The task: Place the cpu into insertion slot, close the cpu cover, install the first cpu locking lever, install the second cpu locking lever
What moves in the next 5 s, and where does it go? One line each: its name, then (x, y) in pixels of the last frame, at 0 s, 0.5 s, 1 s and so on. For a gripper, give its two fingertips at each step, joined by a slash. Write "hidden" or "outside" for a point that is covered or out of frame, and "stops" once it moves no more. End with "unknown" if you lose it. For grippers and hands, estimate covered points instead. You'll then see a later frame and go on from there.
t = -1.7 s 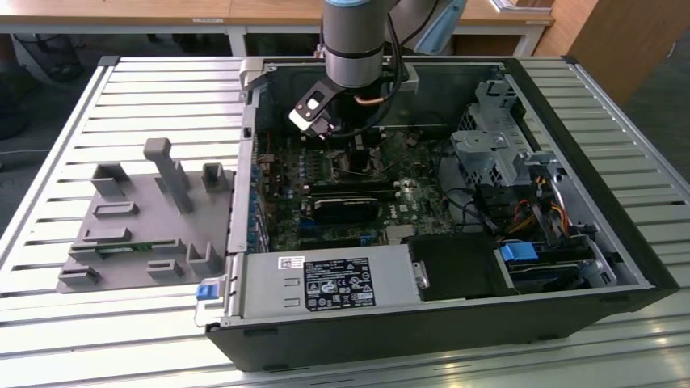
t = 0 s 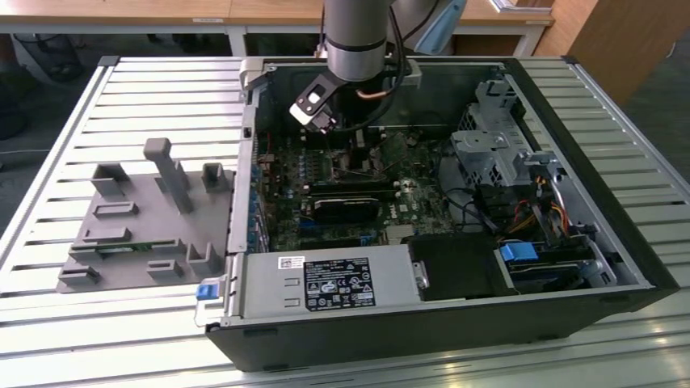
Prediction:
gripper: (356, 171)/(354, 157) (356, 167)/(355, 162) (356, 164)/(355, 164) (356, 163)/(356, 163) (356, 162)/(356, 162) (356, 161)/(356, 161) (356, 160)/(356, 159) (356, 158)/(356, 158) (356, 157)/(356, 157) (357, 154)/(357, 154) (357, 151)/(357, 150)

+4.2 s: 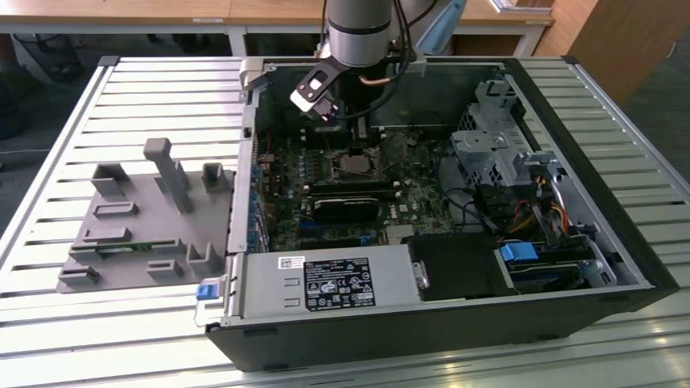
gripper: (356, 156)/(356, 156) (357, 153)/(357, 153) (357, 150)/(357, 149) (357, 151)/(357, 151) (358, 155)/(358, 154) (363, 154)/(363, 154) (365, 148)/(364, 148) (366, 144)/(366, 144) (371, 144)/(371, 144) (374, 142)/(374, 142) (376, 141)/(376, 140)

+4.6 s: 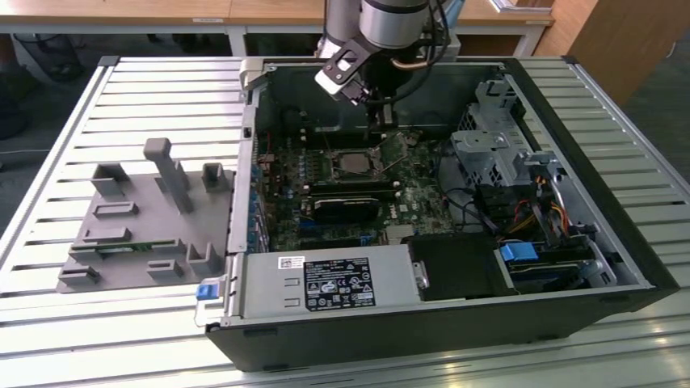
gripper: (374, 141)/(374, 141) (378, 141)/(378, 140) (388, 140)/(388, 140) (393, 140)/(393, 140) (396, 140)/(396, 140) (400, 140)/(400, 140) (406, 140)/(405, 140) (409, 140)/(409, 140) (411, 140)/(411, 140) stops

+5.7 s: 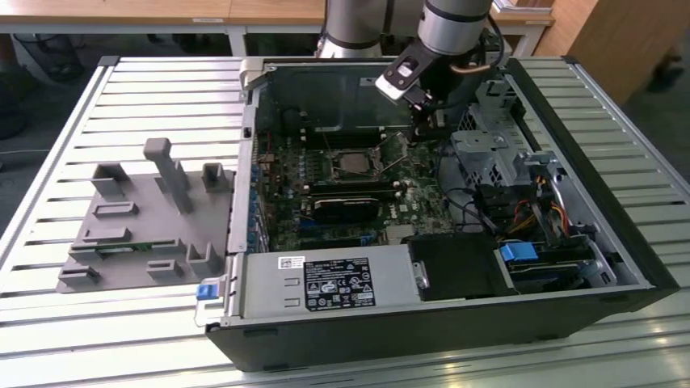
gripper: (416, 143)/(416, 143) (416, 144)/(416, 144) (416, 144)/(416, 144) (415, 144)/(415, 144) (415, 144)/(414, 144) (414, 145)/(414, 145) (410, 145)/(410, 145) (406, 146)/(406, 145) (401, 146)/(401, 146) (399, 146)/(399, 146) (395, 146)/(395, 146)

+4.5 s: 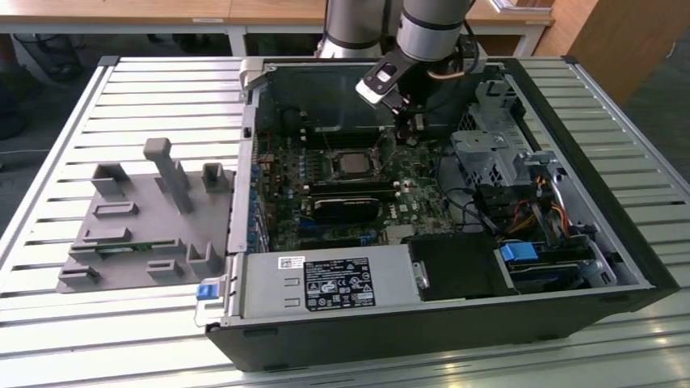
metal CPU socket cover: (386, 149) (383, 148) (380, 148) (377, 148) (373, 149) (370, 149) (366, 150) (363, 151) (360, 156) (357, 159) (356, 162)
gripper: (399, 146)/(399, 146) (395, 146)/(395, 146) (391, 147)/(391, 147) (387, 147)/(387, 147) (383, 148)/(383, 148) (378, 149)/(378, 148) (373, 150)/(373, 149) (368, 152)/(368, 152) (366, 157)/(366, 157) (362, 160)/(362, 160) (357, 161)/(357, 161)

